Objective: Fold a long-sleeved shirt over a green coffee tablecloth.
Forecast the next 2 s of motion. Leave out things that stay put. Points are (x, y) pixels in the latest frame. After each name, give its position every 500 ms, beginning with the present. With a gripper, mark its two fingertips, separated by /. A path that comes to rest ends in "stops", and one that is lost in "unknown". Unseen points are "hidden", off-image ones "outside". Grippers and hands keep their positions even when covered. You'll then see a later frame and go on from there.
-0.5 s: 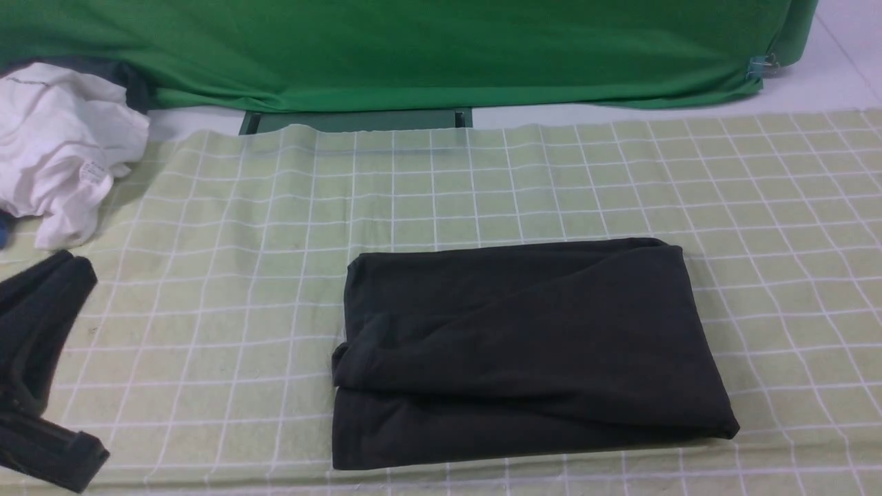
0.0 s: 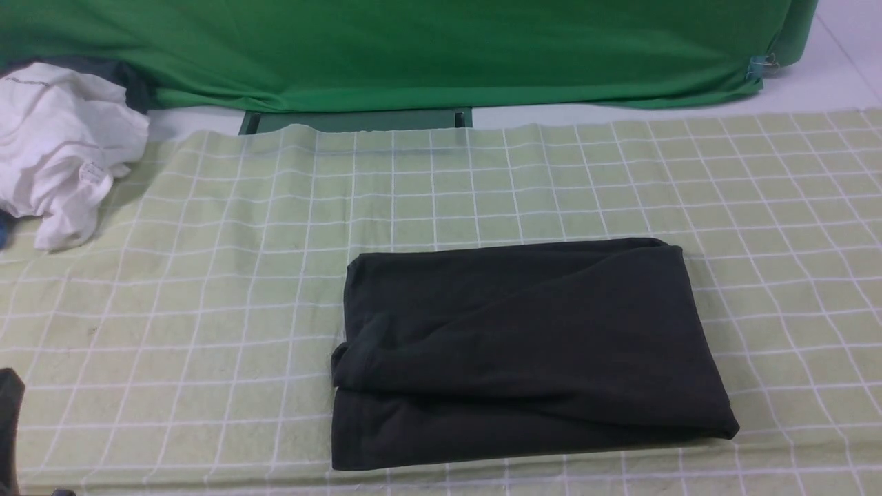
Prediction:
robot's left gripper: outside (24, 419)/(26, 419) (36, 420)/(38, 420) stops

